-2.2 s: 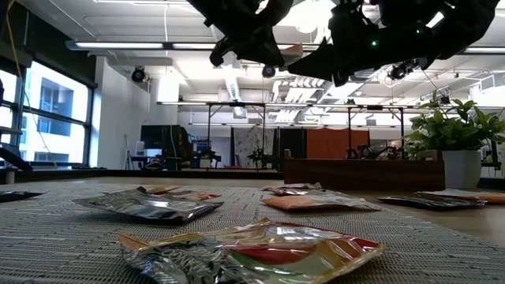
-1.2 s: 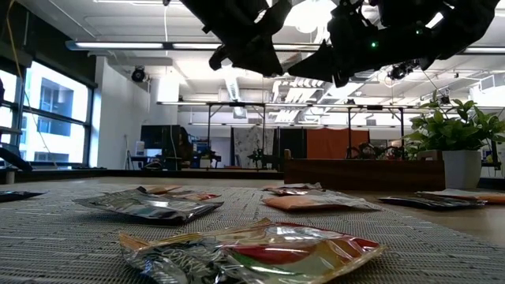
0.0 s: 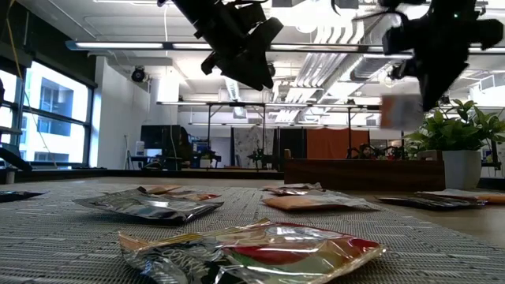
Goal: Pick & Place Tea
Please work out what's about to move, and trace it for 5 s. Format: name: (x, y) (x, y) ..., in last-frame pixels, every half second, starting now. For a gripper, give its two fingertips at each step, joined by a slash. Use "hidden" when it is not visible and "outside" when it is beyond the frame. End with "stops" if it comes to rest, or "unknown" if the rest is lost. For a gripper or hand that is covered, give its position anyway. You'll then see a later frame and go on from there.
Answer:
white and orange tea packet: (402, 112) (400, 131) (401, 129) (408, 133) (400, 147) (396, 158) (393, 162) stops
white and orange tea packet: (466, 196) (466, 196) (466, 196) (466, 196) (466, 196) (466, 196) (466, 196) (466, 196) (466, 196) (464, 193) (432, 180)
robot's left gripper: (263, 88)/(272, 86) (263, 88)/(271, 86) (263, 87)/(271, 86) (263, 87)/(271, 86) (263, 87)/(271, 86) (263, 87)/(271, 86) (253, 82)/(260, 81) (244, 76)/(251, 74) stops
robot's right gripper: (426, 113)/(426, 113) (430, 136)/(429, 136) (421, 120)/(421, 120) (423, 123)/(423, 123) (422, 122)/(422, 122) (417, 123)/(410, 121) (413, 124)/(405, 122) (445, 115)/(435, 118) (456, 184)/(446, 182) (462, 202)/(452, 200) (436, 175)/(435, 175)

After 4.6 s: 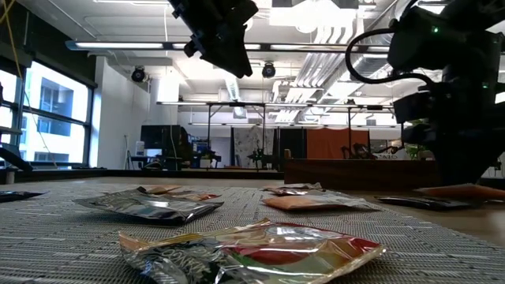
white and orange tea packet: (463, 192) (424, 177) (413, 163) (402, 150) (402, 150) (392, 163) stops
robot's right gripper: (461, 202)/(454, 200) (412, 153)/(412, 153) (411, 123)/(410, 123) (410, 131)/(409, 130) (418, 137)/(415, 133) (407, 131)/(405, 128) (323, 106)/(320, 107) (326, 160)/(318, 159) (312, 153)/(308, 156) (329, 199)/(325, 200) (324, 176)/(320, 179)

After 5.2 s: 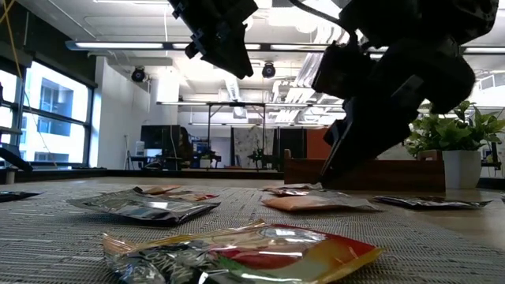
white and orange tea packet: (319, 204) (326, 204) (348, 188) (381, 152) (395, 140) (402, 152) (398, 162) stops
red and gold foil tea packet: (241, 256) (242, 257) (248, 257) (256, 256) (256, 256) (256, 256) (256, 256) (256, 256) (256, 256) (256, 256) (238, 254)
robot's right gripper: (328, 179)/(324, 182) (326, 200)/(325, 201) (331, 153)/(331, 153) (382, 113)/(382, 113) (385, 119)/(384, 119) (391, 122)/(390, 121) (372, 115)/(368, 112) (334, 106)/(328, 107) (329, 171)/(325, 166) (323, 172)/(316, 166) (315, 191)/(305, 181)

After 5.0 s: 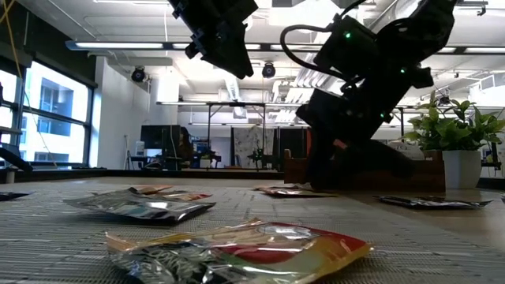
white and orange tea packet: (283, 188) (282, 181) (308, 185) (357, 157) (385, 136) (395, 146) (424, 187) (430, 195) (430, 195) (430, 195) (433, 191)
red and gold foil tea packet: (300, 193) (298, 193) (321, 195) stops
red and gold foil tea packet: (238, 254) (236, 254) (256, 261) stops
silver foil tea packet: (140, 206) (138, 206) (155, 207) stops
grey woven placemat: (217, 229) (215, 229) (231, 230) stops
robot's right gripper: (315, 191)/(305, 181) (322, 198)/(320, 196) (336, 182)/(336, 182) (369, 113)/(369, 113) (395, 112)/(395, 112) (390, 96)/(390, 96) (412, 103)/(412, 103) (422, 107)/(415, 107) (467, 164)/(449, 169) (459, 192)/(451, 193) (456, 196)/(450, 195)

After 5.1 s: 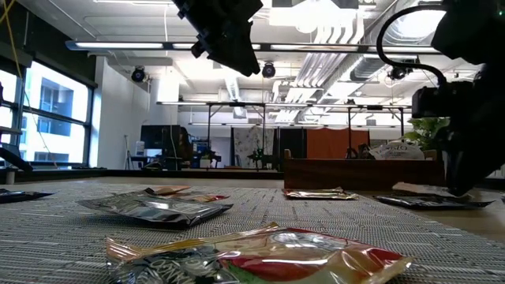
white and orange tea packet: (433, 190) (412, 123) (397, 126) (400, 144) (399, 148) (398, 152) (402, 156) stops
robot's right gripper: (455, 196)/(451, 195) (421, 115)/(420, 115) (395, 108)/(394, 107) (392, 126)/(392, 126) (397, 134)/(395, 134) (394, 132)/(393, 131) (401, 138)/(400, 138) (394, 128)/(388, 126) (392, 119)/(377, 113) (403, 110)/(393, 103) (397, 129)/(397, 128)

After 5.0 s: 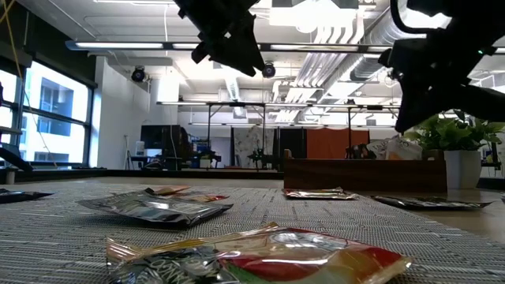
red and gold foil tea packet: (320, 195) (320, 195) (320, 195) (320, 195) (320, 195) (320, 195) (320, 195) (312, 194) (318, 187) (315, 162) (322, 152)
red and gold foil tea packet: (256, 262) (256, 262) (256, 262) (256, 262) (256, 262) (256, 262) (256, 262) (214, 265) (189, 270) stops
silver foil tea packet: (155, 207) (155, 207) (155, 207) (155, 207) (155, 207) (155, 207) (155, 207) (134, 208) (125, 209) stops
grey woven placemat: (231, 230) (231, 230) (231, 230) (231, 230) (231, 230) (231, 230) (231, 230) (216, 231) stops
robot's left gripper: (255, 74)/(263, 69) (256, 74)/(264, 69) (256, 74)/(264, 69) (258, 74)/(265, 67) (254, 65)/(260, 57) (252, 67)/(258, 60) stops
robot's right gripper: (397, 129)/(397, 128) (386, 150)/(386, 150) (391, 148)/(391, 148) (390, 123)/(389, 123) (364, 121)/(353, 121) (337, 177)/(340, 178) (335, 179)/(340, 182) (328, 192)/(332, 193) (338, 187)/(338, 187) (322, 125)/(322, 125) (321, 126)/(321, 126)

